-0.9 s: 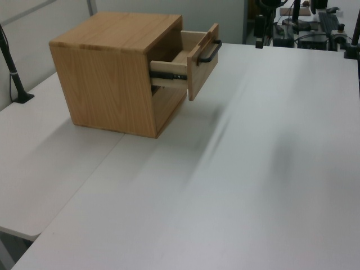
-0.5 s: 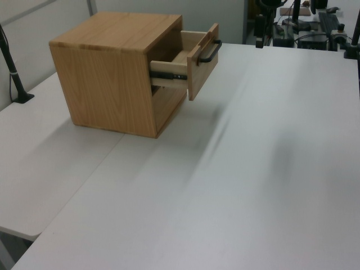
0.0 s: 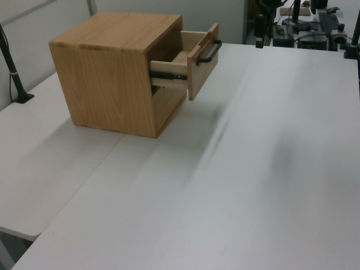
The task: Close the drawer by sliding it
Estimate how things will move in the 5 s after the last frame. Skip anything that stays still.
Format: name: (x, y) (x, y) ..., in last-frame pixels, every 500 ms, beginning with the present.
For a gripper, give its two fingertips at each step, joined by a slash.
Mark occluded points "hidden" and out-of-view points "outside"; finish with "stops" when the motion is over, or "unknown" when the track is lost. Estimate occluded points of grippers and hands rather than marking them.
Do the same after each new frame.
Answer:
wooden drawer with black handle: (188, 61) (188, 61) (188, 61) (188, 61) (186, 61) (170, 58) (164, 56) stops
gripper: (267, 36)/(259, 48) (264, 43)/(259, 52) (255, 58)/(255, 59) (239, 61)/(239, 61) (216, 58)/(216, 58) (190, 56)/(190, 56) (174, 56)/(173, 56) (173, 56)/(173, 56) (197, 62)/(197, 62) (244, 55)/(244, 55) (271, 40)/(269, 44)

